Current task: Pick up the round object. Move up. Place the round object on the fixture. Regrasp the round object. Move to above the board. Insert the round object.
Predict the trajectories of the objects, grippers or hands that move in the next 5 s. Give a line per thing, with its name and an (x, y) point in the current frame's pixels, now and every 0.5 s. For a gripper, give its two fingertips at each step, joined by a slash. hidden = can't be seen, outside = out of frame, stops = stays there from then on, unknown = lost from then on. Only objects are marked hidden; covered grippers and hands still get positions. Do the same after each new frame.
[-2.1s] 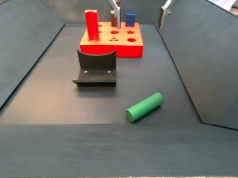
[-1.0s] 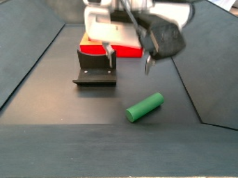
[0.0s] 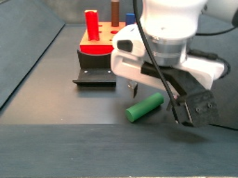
green cylinder: (145, 107) (153, 107) (150, 105) (149, 102) (150, 95) (153, 82) (156, 66) (151, 47) (140, 28) (121, 16) (109, 10)
red board with pegs: (112, 39) (112, 39) (112, 39) (112, 39) (122, 37) (136, 33) stops
gripper: (136, 97)/(166, 107) (145, 104)/(163, 111) (145, 103)/(158, 109) (143, 102)/(157, 108) (144, 93)/(159, 99) (145, 83)/(161, 89) (148, 68)/(165, 75) (152, 49)/(171, 56) (130, 33)/(146, 36) (111, 21)/(125, 22) (100, 16)/(113, 17)

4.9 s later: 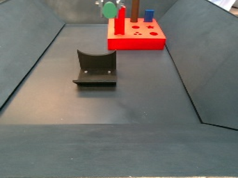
green cylinder: (110, 9) (104, 11) (98, 14) (95, 23) (95, 44) (96, 61) stops
gripper: (102, 16)/(115, 17) (91, 17)/(106, 18) (88, 16)/(103, 17) (89, 18)/(103, 19) (90, 42)/(103, 42) (90, 60)/(102, 60) (81, 53)/(108, 52) (76, 33)/(106, 32) (77, 7)/(108, 6) (78, 6)/(108, 3) (78, 8)/(109, 4)

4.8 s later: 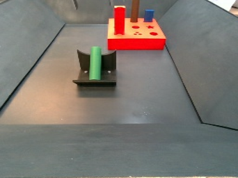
green cylinder: (96, 63) (96, 63) (96, 63) (96, 63) (96, 63) (96, 63) (96, 63) (96, 63) (97, 63) (89, 50) (81, 28)
gripper: (78, 7)/(109, 4) (77, 8)/(109, 5) (78, 7)/(110, 5) (78, 5)/(111, 4) (77, 5)/(111, 3) (82, 30)/(113, 27) (84, 48)/(113, 46) (84, 60)/(111, 58) (90, 60)/(106, 59) (84, 47)/(97, 47) (76, 24)/(90, 23)

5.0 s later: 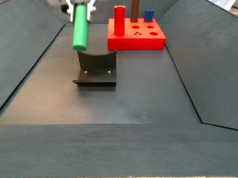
green cylinder: (81, 28) hidden hidden hidden hidden hidden hidden hidden hidden hidden (135, 9)
gripper: (76, 24)/(90, 23) outside outside outside outside outside outside outside outside outside (130, 4)/(139, 4)

